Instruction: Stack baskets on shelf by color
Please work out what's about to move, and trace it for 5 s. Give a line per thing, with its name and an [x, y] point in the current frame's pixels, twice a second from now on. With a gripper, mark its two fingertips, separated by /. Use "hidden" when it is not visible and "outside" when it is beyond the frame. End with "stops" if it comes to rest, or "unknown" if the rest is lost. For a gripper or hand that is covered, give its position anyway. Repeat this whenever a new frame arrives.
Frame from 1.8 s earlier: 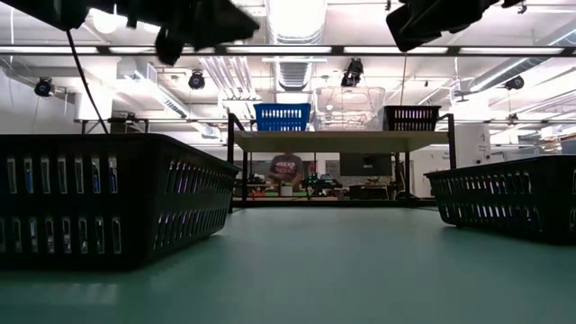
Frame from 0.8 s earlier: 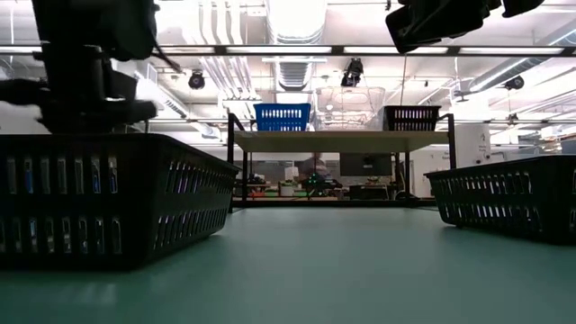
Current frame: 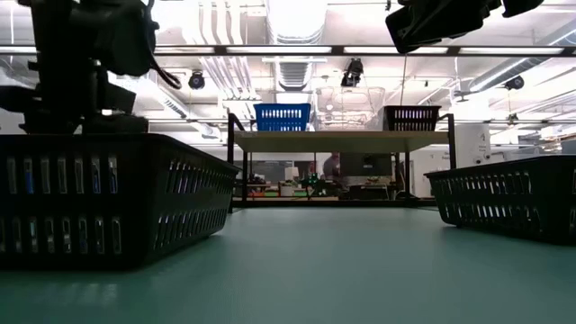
blue slotted basket: [112, 184] [112, 184] [116, 177] [152, 132] [227, 78] [234, 76] [234, 76] [236, 76] [234, 81] [233, 85] [241, 86]
robot's left gripper: [68, 172]/[87, 178] [71, 190]/[86, 197] [99, 185]/[99, 186] [147, 126]/[147, 126] [221, 67]/[221, 67] [229, 75]/[229, 75] [228, 74]/[228, 74] [229, 73]/[229, 73] [229, 73]/[229, 73] [226, 82]/[226, 82] [230, 80]/[230, 80]
robot's right gripper: [410, 36]/[404, 39] [410, 36]/[404, 39] [413, 43]/[407, 46] [404, 35]/[391, 41] [372, 6]/[352, 15] [335, 1]/[314, 9] [335, 30]/[310, 38] [336, 30]/[311, 37] [334, 18]/[308, 24] [325, 0]/[299, 6] [306, 54]/[282, 54]

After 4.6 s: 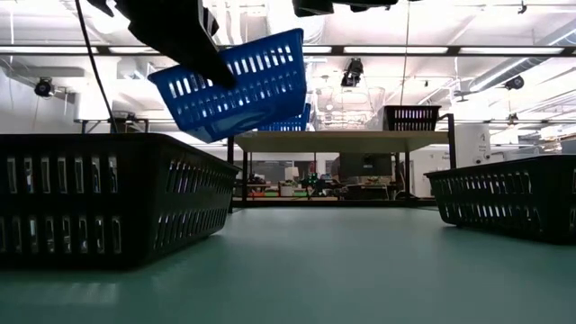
blue slotted basket: [233, 86] [243, 86] [253, 87] [264, 88] [273, 77] [282, 66] [283, 78] [282, 95] [281, 112] stops
robot's left gripper: [227, 84]/[227, 84] [232, 78]/[232, 78] [241, 68]/[241, 68] [241, 14]/[233, 11] [197, 27]/[196, 29] [187, 16]/[188, 15] [188, 17]/[189, 15] [189, 19]/[190, 18] [189, 19]/[190, 18] [191, 15]/[192, 13] [197, 14]/[200, 10]
robot's right gripper: [322, 2]/[296, 7] [307, 57]/[283, 56] [302, 54]/[302, 54] [298, 60]/[298, 60] [270, 28]/[270, 28] [273, 27]/[273, 27] [270, 83]/[270, 83] [270, 89]/[270, 89] [268, 90]/[270, 89] [285, 46]/[285, 50] [302, 28]/[302, 30]

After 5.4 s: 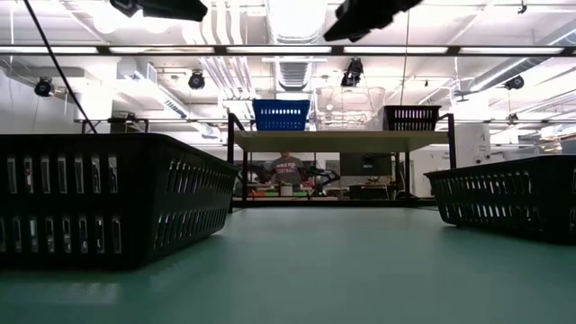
robot's left gripper: [199, 15]/[202, 12] [209, 29]/[213, 26] [177, 93]/[185, 92] [161, 130]/[164, 133] [175, 132]/[172, 137] [201, 150]/[201, 154] [210, 172]/[210, 177] [198, 169]/[198, 169] [178, 139]/[177, 139] [165, 152]/[165, 152] [176, 148]/[169, 145]
robot's right gripper: [328, 37]/[327, 37] [363, 41]/[362, 42] [377, 49]/[375, 50] [378, 52]/[376, 52] [379, 54]/[377, 54] [383, 60]/[382, 61] [383, 60]/[382, 61] [384, 61]/[382, 61] [384, 61]/[382, 61] [386, 55]/[383, 56] [369, 46]/[358, 52]

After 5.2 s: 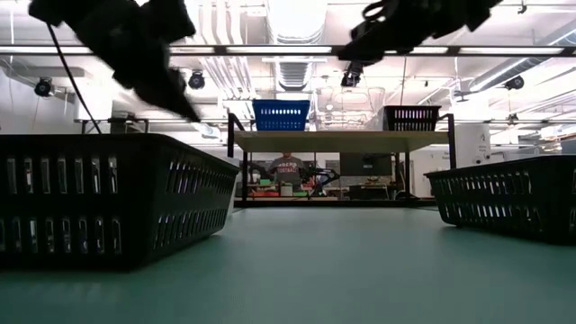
clear plastic bin: [176, 188] [176, 188] [176, 188] [176, 188] [176, 188] [206, 155] [243, 113] [308, 34] [344, 41] [349, 85] [349, 87]
robot's left gripper: [193, 119]/[189, 115] [189, 33]/[193, 34] [183, 32]/[187, 33] stops
robot's right gripper: [349, 48]/[337, 55] [287, 70]/[275, 75] [221, 116]/[213, 119] [201, 158]/[194, 158] [200, 162]/[195, 161] [199, 162]/[199, 162] [251, 75]/[251, 75] outside [325, 15]/[325, 15] [331, 61]/[331, 61] [332, 66]/[332, 66]

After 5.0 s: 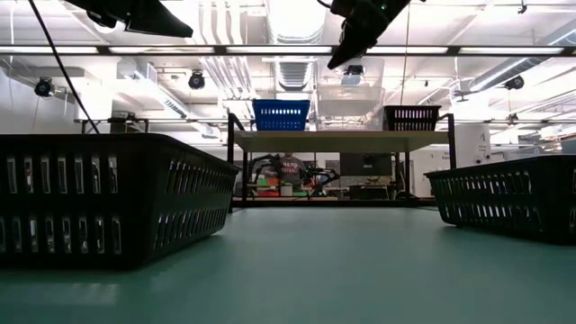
clear plastic bin: [349, 87] [349, 86] [348, 84] [346, 82] [345, 82] [347, 92] [347, 100] stops
robot's left gripper: [184, 31]/[187, 32] [184, 31]/[187, 32] [184, 32]/[187, 32] [184, 32]/[187, 32] [184, 32]/[187, 32] [184, 32]/[187, 32] [184, 34]/[188, 34] [209, 14]/[212, 9] outside outside outside
robot's right gripper: [332, 66]/[332, 66] [331, 65]/[331, 65] [332, 60]/[332, 60] [330, 58]/[330, 58] [331, 56]/[331, 56] [328, 54]/[328, 55] [327, 11]/[325, 16] outside outside [519, 17]/[519, 17] outside

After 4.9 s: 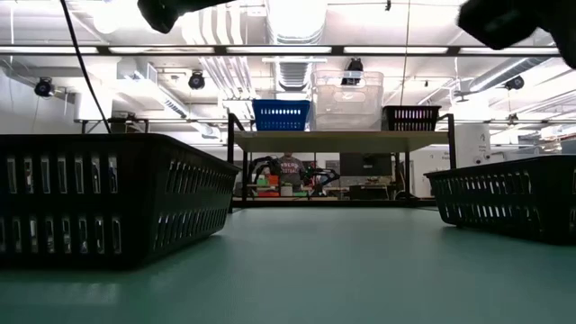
black slotted basket: [522, 198] [522, 198] [510, 198] [491, 197] [489, 198] [489, 198] [467, 77] [393, 11] [389, 32] [404, 70] [411, 91]
robot's right gripper: outside outside outside outside outside/[546, 129] [556, 197]/[528, 190] [526, 54]/[526, 54] outside [398, 5]/[398, 5] [405, 59]/[405, 59] [404, 82]/[404, 82]

